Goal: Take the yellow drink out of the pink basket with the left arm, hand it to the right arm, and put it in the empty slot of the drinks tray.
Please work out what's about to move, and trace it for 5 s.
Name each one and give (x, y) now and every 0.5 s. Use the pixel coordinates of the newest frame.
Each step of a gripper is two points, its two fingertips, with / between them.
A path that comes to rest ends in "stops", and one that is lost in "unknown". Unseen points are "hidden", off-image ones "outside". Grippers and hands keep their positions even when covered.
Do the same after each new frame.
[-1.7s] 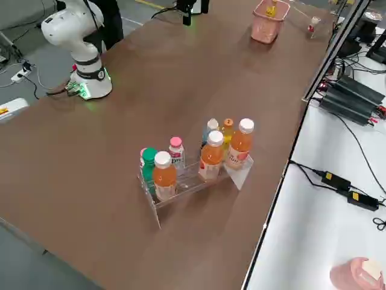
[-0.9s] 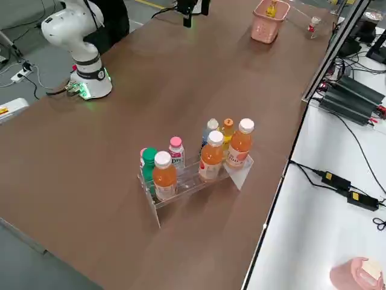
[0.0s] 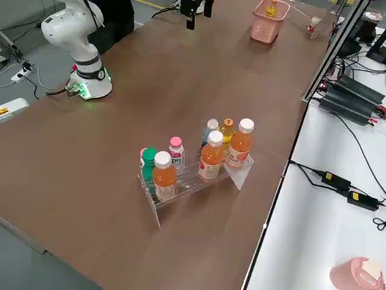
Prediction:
robot's left gripper: outside outside outside outside outside outside outside (295, 2)/outside (292, 9)/(294, 4) (289, 12)/(291, 7) (285, 12)/(287, 7)

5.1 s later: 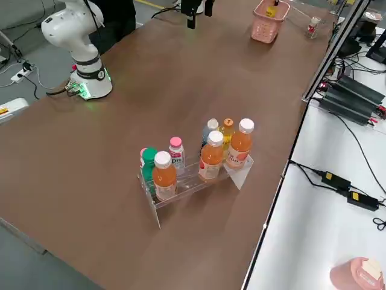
yellow drink bottle with orange cap: (269, 18) (269, 18) (269, 18) (269, 18) (269, 18) (269, 18) (270, 16) (271, 15) (272, 12) (273, 9) (274, 6)
robot's left gripper: (285, 12)/(287, 7) (283, 13)/(285, 8) (283, 14)/(285, 9) (283, 14)/(284, 10) (283, 13)/(284, 10) (283, 13)/(284, 11) (284, 13)/(284, 11) (284, 12)/(285, 11) (289, 4)/(289, 3) outside outside

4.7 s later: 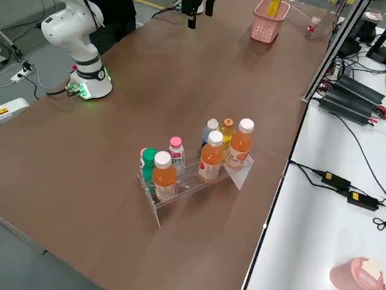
yellow drink bottle with orange cap: (274, 7) (275, 4) (275, 2) (272, 2) (266, 4) (262, 6) (257, 11) (253, 16) (249, 26) (247, 36) (244, 44)
robot's left gripper: outside outside outside outside outside outside outside (270, 2)/(270, 0) (265, 13)/(266, 11) (262, 28)/(263, 26) (259, 35)/(259, 33)

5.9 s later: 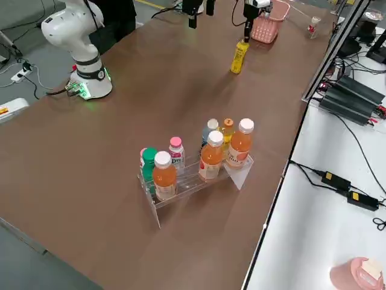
robot's left gripper: (252, 47)/(254, 45) (252, 48)/(253, 46) (253, 48)/(254, 45) (262, 36)/(263, 29) outside outside stops
robot's right gripper: (194, 28)/(209, 17) (194, 25)/(209, 13) (195, 24)/(210, 12) (205, 16)/(215, 4) (226, 8)/outside (233, 19)/(239, 11) (234, 31)/(240, 24) (238, 41)/(243, 34) (240, 44)/(245, 38) stops

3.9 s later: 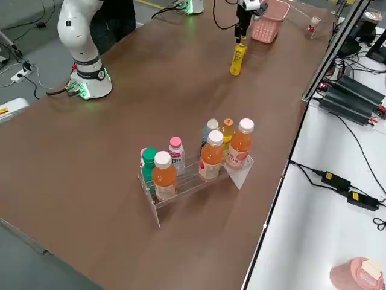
yellow drink bottle with orange cap: (239, 57) (239, 57) (239, 57) (238, 56) (234, 55) (230, 53) (222, 54) (209, 61) (195, 67) (192, 87) (191, 110)
robot's right gripper: (239, 44)/(244, 38) (241, 45)/(244, 41) (242, 44)/(244, 41) (244, 43)/(246, 40) (243, 27)/(246, 24) (238, 28)/(241, 25) (227, 32)/(230, 28) (215, 29)/(220, 26) (196, 38)/(203, 34) (181, 59)/(191, 56) (183, 90)/(193, 87)

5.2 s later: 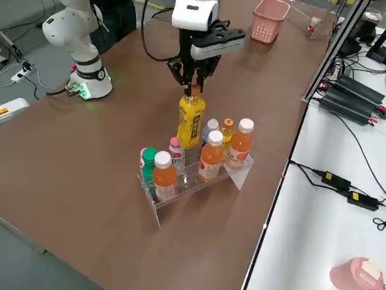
yellow drink bottle with orange cap: (191, 119) (193, 129) (195, 140) (195, 147) (194, 154) (193, 156) (191, 155) stops
robot's right gripper: (188, 94)/(198, 91) (193, 102)/(203, 98) (193, 119)/(203, 115) (195, 129)/(205, 125) (194, 140)/(203, 136) (191, 142)/(200, 139) (190, 143)/(201, 138) (183, 135)/(208, 125) (178, 80)/(204, 67) (197, 32)/(211, 22) (197, 35)/(211, 24)

